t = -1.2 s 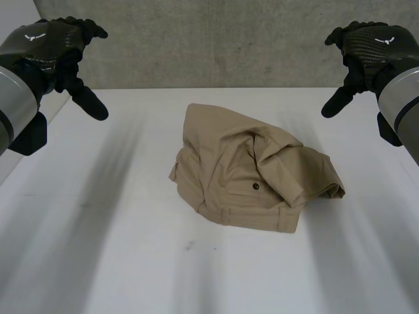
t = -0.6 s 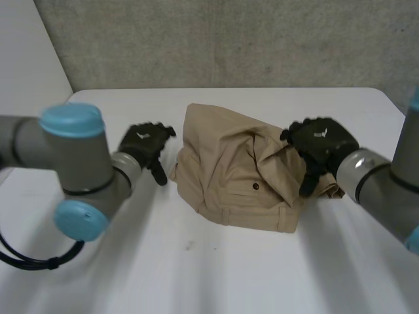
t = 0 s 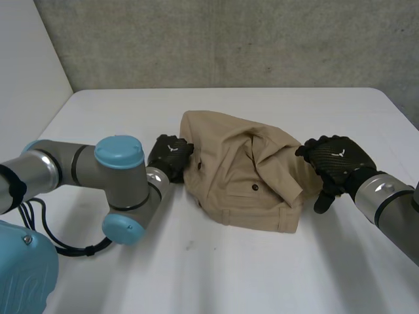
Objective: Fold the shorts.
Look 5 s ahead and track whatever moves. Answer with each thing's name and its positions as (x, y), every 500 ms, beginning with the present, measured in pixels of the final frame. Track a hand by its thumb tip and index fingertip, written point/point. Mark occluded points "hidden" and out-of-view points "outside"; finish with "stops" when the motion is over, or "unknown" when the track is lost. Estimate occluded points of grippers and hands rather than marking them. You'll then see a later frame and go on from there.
khaki shorts: (250, 172) (168, 142) (232, 167) (229, 181) (262, 176) (275, 175) (276, 173) (270, 161) (260, 130) (244, 107) (221, 46)
left robot hand: (185, 175)/(191, 148) (114, 75)/(115, 38) (263, 157)/(293, 85) (170, 169)/(184, 101) (147, 193)/(155, 127) (162, 203)/(173, 146) (183, 206)/(196, 159) (179, 170)/(188, 132) (149, 78)/(161, 47) (179, 90)/(184, 61) outside
right robot hand: (318, 210)/(297, 154) (317, 214)/(295, 157) (327, 207)/(310, 150) (316, 217)/(297, 162) (347, 149)/(339, 122) (340, 186)/(328, 149) (323, 241)/(305, 189) (346, 173)/(328, 136) (370, 77)/(354, 48) (319, 64)/(306, 42) (316, 42)/(304, 31)

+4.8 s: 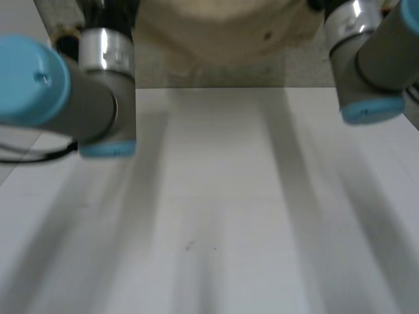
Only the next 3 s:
khaki shorts: (223, 21) (219, 92) (215, 163) (212, 219) (209, 219) (204, 222) (204, 218)
left robot hand: outside outside outside (143, 180)/(160, 141) (145, 171)/(152, 152) (144, 177)/(155, 148) (132, 274)/(152, 222)
right robot hand: (316, 8)/(308, 0) (314, 103)/(299, 86) (312, 199)/(289, 173) (311, 275)/(282, 242) (309, 271)/(281, 239) (308, 268)/(281, 235) (304, 258)/(280, 223)

